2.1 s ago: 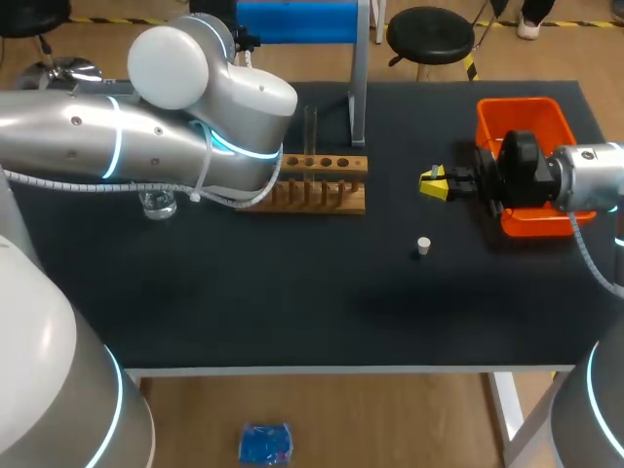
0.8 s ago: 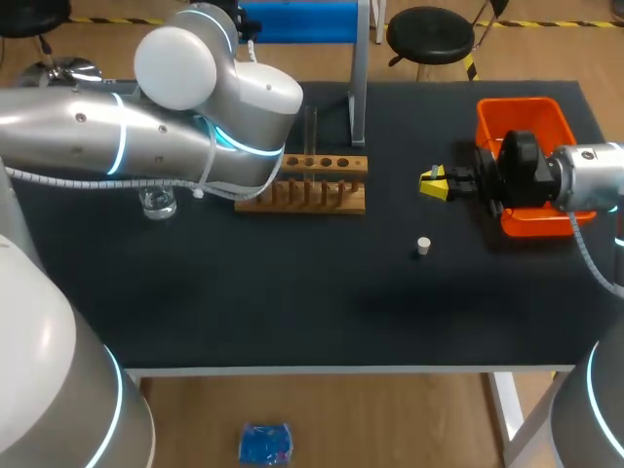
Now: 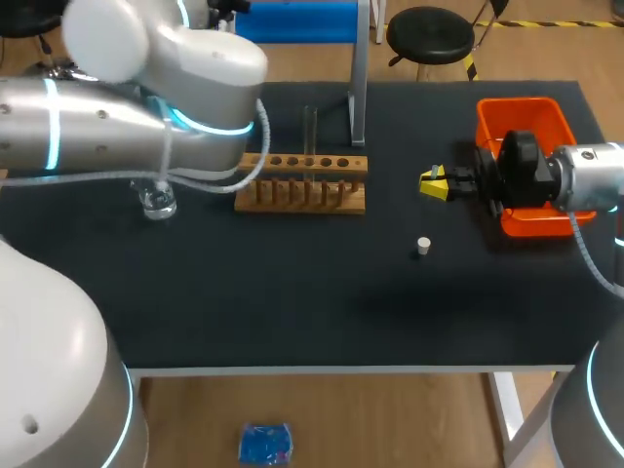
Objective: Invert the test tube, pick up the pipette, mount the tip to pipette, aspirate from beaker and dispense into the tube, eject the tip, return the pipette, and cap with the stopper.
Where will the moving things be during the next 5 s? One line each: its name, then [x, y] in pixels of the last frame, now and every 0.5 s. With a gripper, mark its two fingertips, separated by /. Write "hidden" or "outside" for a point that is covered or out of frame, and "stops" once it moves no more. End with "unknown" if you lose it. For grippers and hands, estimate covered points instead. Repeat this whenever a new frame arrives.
white and blue pipette: hidden [233, 31] [245, 37] [258, 43] [270, 49] [299, 66] [311, 79] [314, 83] stops
translucent blue pipette tip: [434, 178] [434, 178] [434, 178] [434, 178] [434, 178] [434, 178] [434, 178] [434, 178] [434, 178] [410, 179] [372, 176]
robot's left gripper: outside [236, 4]/[247, 11] [220, 17]/[228, 25] [243, 3]/[247, 14] [280, 28]/[278, 40] [312, 41]/[311, 54] [319, 56]/[318, 69] [327, 62]/[326, 73] stops
robot's right gripper: [417, 185]/[417, 183] [417, 185]/[417, 183] [417, 185]/[417, 183] [417, 185]/[417, 183] [417, 185]/[417, 183] [417, 185]/[417, 183] [417, 185]/[417, 183] [417, 185]/[417, 183] [417, 185]/[417, 183] [403, 187]/[403, 184] [357, 183]/[356, 180]

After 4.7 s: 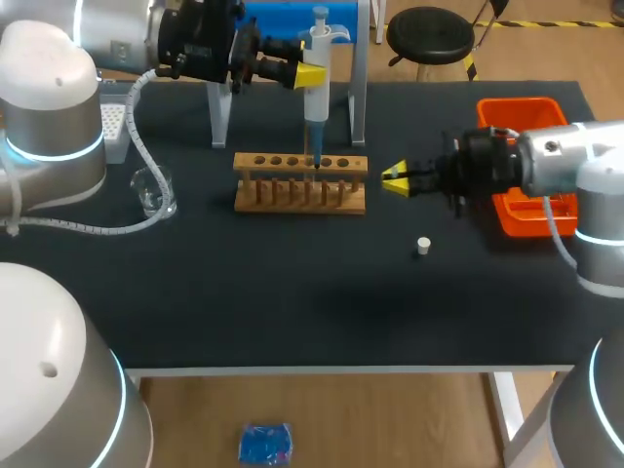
translucent blue pipette tip: [395, 179] [357, 175] [336, 174] [318, 173] [313, 172] [317, 173] [319, 176] [318, 177] [321, 178] stops
robot's right gripper: [381, 184]/[381, 181] [344, 179]/[343, 176] [316, 176]/[315, 172] [306, 178]/[305, 175] [302, 177]/[301, 174] [305, 177]/[304, 174] [307, 181]/[306, 178] [306, 181]/[305, 178] [307, 184]/[306, 181] [311, 180]/[310, 177] [309, 177]/[308, 175]

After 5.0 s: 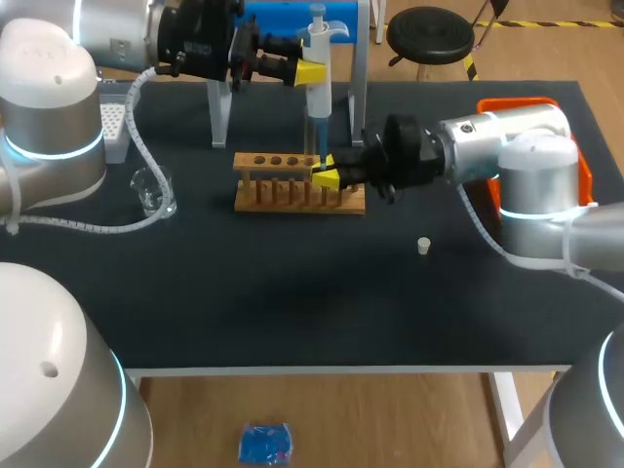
white and blue pipette: [319, 79] [319, 78] [318, 80] [318, 81] [318, 82] [318, 82] [287, 71] [232, 72] [172, 77] [133, 80] [128, 82]
translucent blue pipette tip: [323, 175] [322, 174] [321, 175] [319, 177] [319, 178] [319, 178] [291, 163] [243, 163] [193, 168] [160, 170] [153, 171]
robot's left gripper: [328, 59]/[327, 69] [328, 58]/[327, 68] [328, 55]/[327, 66] [328, 60]/[327, 71] [328, 61]/[327, 72] [328, 61]/[327, 72] [304, 46]/[304, 57] [198, 32]/[199, 42] [138, 51]/[139, 60] [138, 57]/[138, 67] [127, 58]/[127, 68]
robot's right gripper: [309, 177]/[308, 175] [307, 176]/[306, 173] [307, 174]/[306, 171] [308, 167]/[303, 151] [327, 191]/[316, 146] [349, 208]/[341, 167] stops

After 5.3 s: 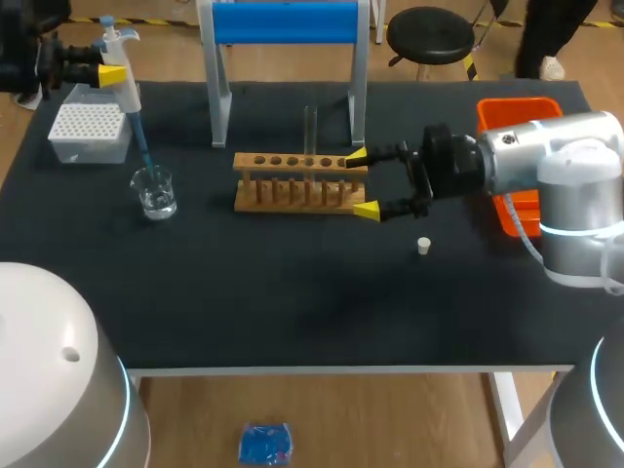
white and blue pipette: [126, 84] [125, 84] [125, 84] [125, 84] [125, 84] [125, 84] [125, 84] [125, 84] [125, 86] [127, 91] [131, 97]
robot's left gripper: [126, 60]/[126, 69] [125, 60]/[125, 69] [125, 60]/[125, 69] [125, 60]/[125, 69] [125, 60]/[125, 69] [125, 60]/[125, 69] [125, 60]/[125, 69] [125, 60]/[125, 69] [125, 62]/[125, 72] [119, 70]/[119, 80] [132, 75]/[132, 85]
robot's right gripper: [350, 208]/[341, 167] [350, 208]/[341, 167] [303, 222]/[295, 178] [246, 227]/[251, 184] [209, 227]/[221, 186] [196, 220]/[212, 180] [190, 219]/[207, 180] stops

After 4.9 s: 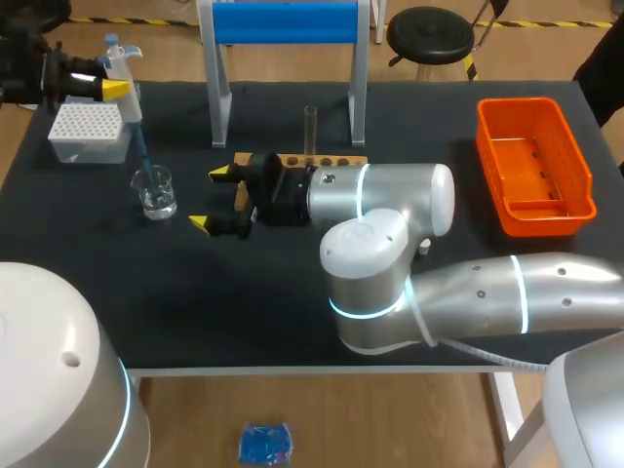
white and blue pipette: [128, 96] [131, 103] [131, 107] [132, 111] [133, 114] stops
robot's left gripper: [128, 73]/[128, 83] [133, 81]/[133, 91] [132, 86]/[132, 95] [134, 90]/[134, 100] [135, 92]/[135, 102] stops
robot's right gripper: [189, 219]/[207, 180] [189, 219]/[206, 180] [189, 219]/[207, 180] [189, 219]/[207, 180] [189, 219]/[207, 180] [189, 219]/[207, 180] [189, 219]/[207, 180] [190, 219]/[207, 181] [190, 208]/[211, 167] [197, 160]/[217, 108] [206, 103]/[221, 49]

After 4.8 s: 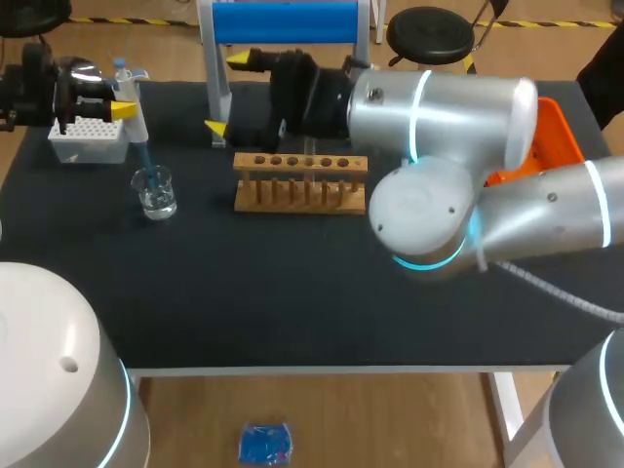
robot's right gripper: [206, 122]/[223, 67] [191, 80]/[197, 30] [164, 74]/[155, 31] [132, 59]/[132, 38] [122, 51]/[122, 51] [113, 56]/[113, 56] [109, 55]/[109, 55] [110, 57]/[110, 57] [110, 62]/[110, 62] [113, 68]/[113, 67] [112, 68]/[112, 68]

